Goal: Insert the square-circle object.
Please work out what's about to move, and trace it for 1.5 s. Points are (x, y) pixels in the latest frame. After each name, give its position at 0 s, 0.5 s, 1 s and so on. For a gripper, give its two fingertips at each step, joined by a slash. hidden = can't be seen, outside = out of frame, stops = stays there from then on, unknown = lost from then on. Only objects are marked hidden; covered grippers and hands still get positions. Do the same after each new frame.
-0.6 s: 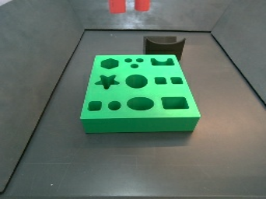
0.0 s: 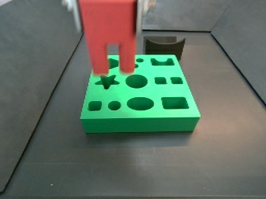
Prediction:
red two-pronged square-circle peg: (110, 30) (101, 63) (99, 81) (102, 88)
robot gripper: (80, 32)/(138, 34) (78, 63)/(125, 68) (77, 80)/(120, 85) (82, 86)/(123, 91)

